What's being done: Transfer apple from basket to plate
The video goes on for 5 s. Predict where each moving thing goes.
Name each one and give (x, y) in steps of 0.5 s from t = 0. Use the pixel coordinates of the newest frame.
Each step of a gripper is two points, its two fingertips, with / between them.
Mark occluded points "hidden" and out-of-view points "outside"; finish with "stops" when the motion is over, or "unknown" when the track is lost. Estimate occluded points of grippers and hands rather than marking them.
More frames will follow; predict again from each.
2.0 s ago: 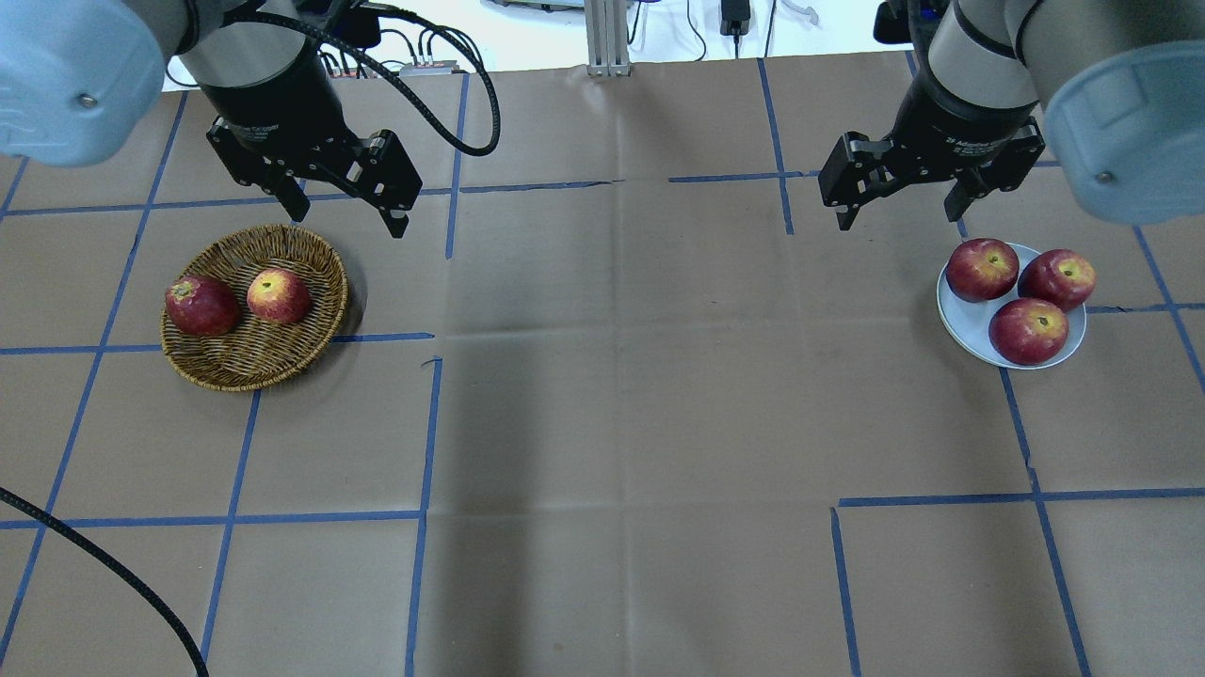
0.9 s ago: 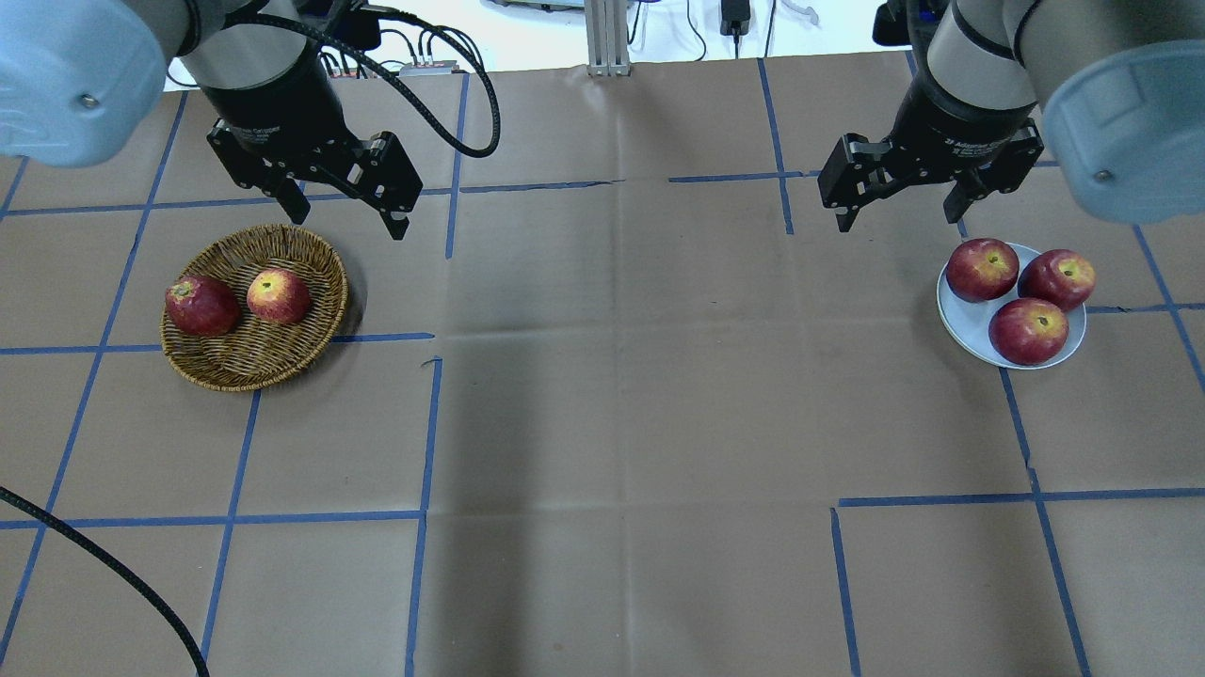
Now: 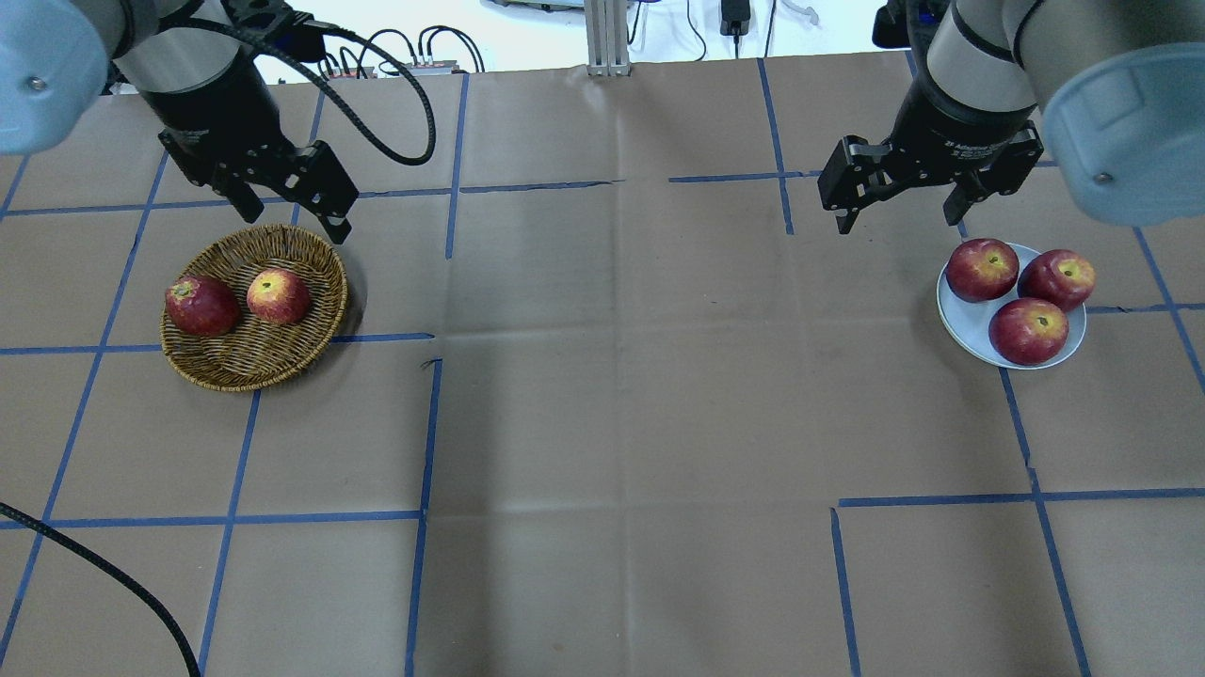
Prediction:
red-yellow apple: (279, 297) (279, 297) (279, 297) (279, 297) (279, 297) (279, 290) (313, 269) (434, 264) (559, 296) (607, 312) (614, 315)
robot's left gripper: (263, 218)/(344, 236) (241, 253)/(305, 277) (235, 267)/(290, 294) (252, 272)/(301, 300) (262, 282)/(309, 308) (272, 294)/(304, 310) (299, 265)/(333, 277) (433, 257)/(472, 264) (563, 294)/(601, 298) (594, 312)/(631, 316) (597, 316)/(634, 320)

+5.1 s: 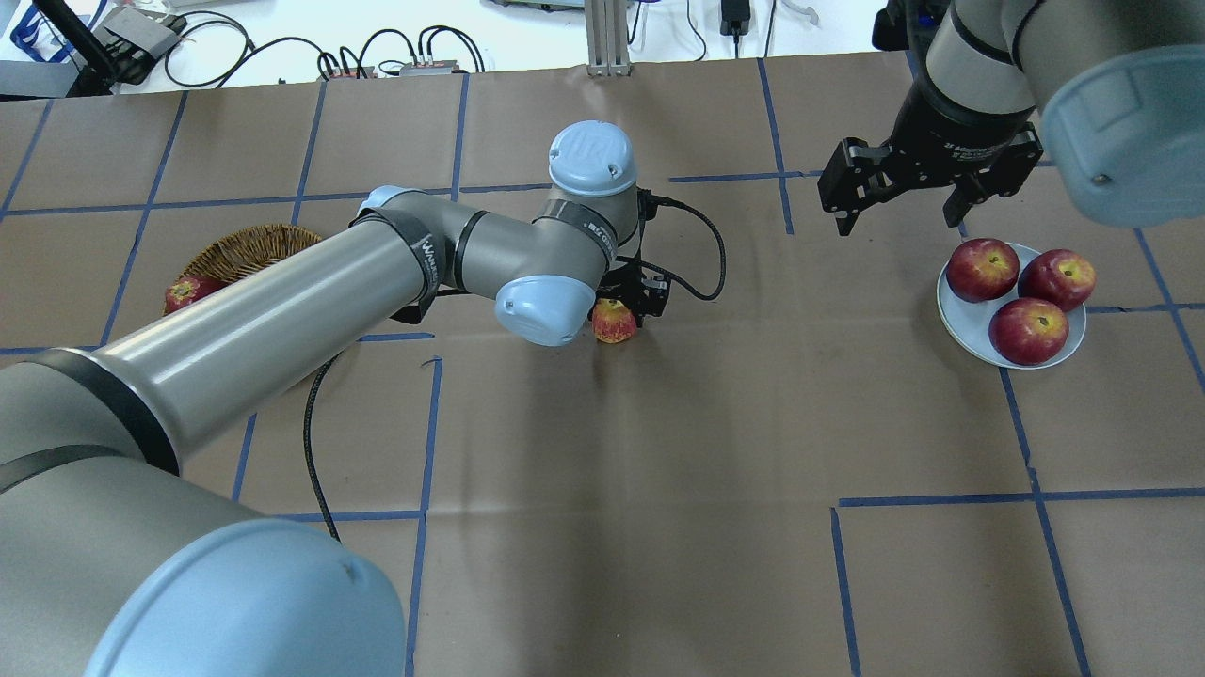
red-yellow apple: (616, 316) (616, 316) (616, 316) (616, 316) (616, 316) (616, 316) (616, 316) (616, 316) (616, 313) (653, 282) (778, 226)
robot's left gripper: (594, 314)/(635, 319) (576, 293)/(640, 301) (500, 238)/(575, 248) (338, 215)/(427, 223) (295, 226)/(384, 228) (292, 243)/(380, 248) (292, 243)/(380, 248) (292, 242)/(380, 247) (294, 243)/(382, 249) (296, 247)/(384, 253) (300, 252)/(387, 258)
robot's right gripper: (846, 225)/(945, 218) (847, 226)/(945, 218) (846, 225)/(945, 217) (845, 219)/(944, 211) (778, 219)/(871, 209) (638, 239)/(720, 234) (584, 269)/(655, 267) (585, 307)/(650, 305) (596, 321)/(647, 318) (613, 287)/(650, 286) (755, 220)/(797, 220)

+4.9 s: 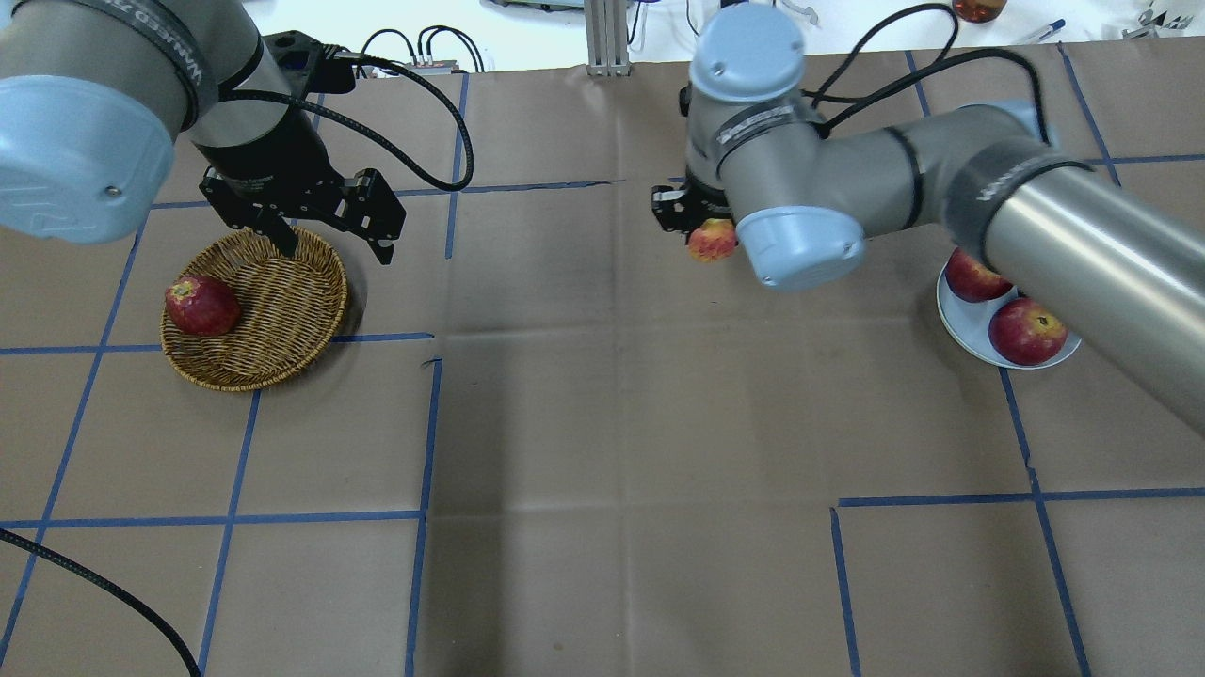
red-yellow apple: (712, 237) (931, 205) (1068, 218) (1064, 251) (1058, 275) (1053, 276) stops
robot's right gripper: (696, 236)/(737, 237) (913, 206)/(957, 201) (1040, 224)/(1083, 216) (1042, 266)/(1081, 258) (1038, 278)/(1076, 271) (1029, 280)/(1085, 269) (1042, 236)/(1115, 220) (1023, 185)/(1104, 165) (912, 189)/(1005, 181) (844, 207)/(941, 205) (848, 208)/(948, 204)

